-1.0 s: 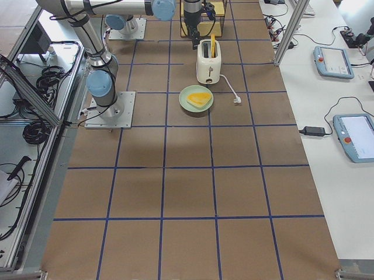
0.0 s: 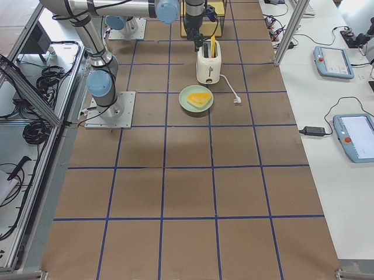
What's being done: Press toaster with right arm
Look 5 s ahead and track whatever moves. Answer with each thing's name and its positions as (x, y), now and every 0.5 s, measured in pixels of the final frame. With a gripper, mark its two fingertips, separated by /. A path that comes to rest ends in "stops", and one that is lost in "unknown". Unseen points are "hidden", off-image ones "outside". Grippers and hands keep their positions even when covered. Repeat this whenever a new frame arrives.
black robot gripper: (196, 51)/(198, 51) (200, 54)/(202, 54) (204, 57)/(206, 57) (208, 61)/(209, 61) (210, 65)/(212, 65) (211, 70)/(213, 70) (210, 73)/(212, 73) (210, 74)/(212, 74) (210, 76)/(212, 76) (206, 69)/(208, 69) (201, 59)/(203, 59)

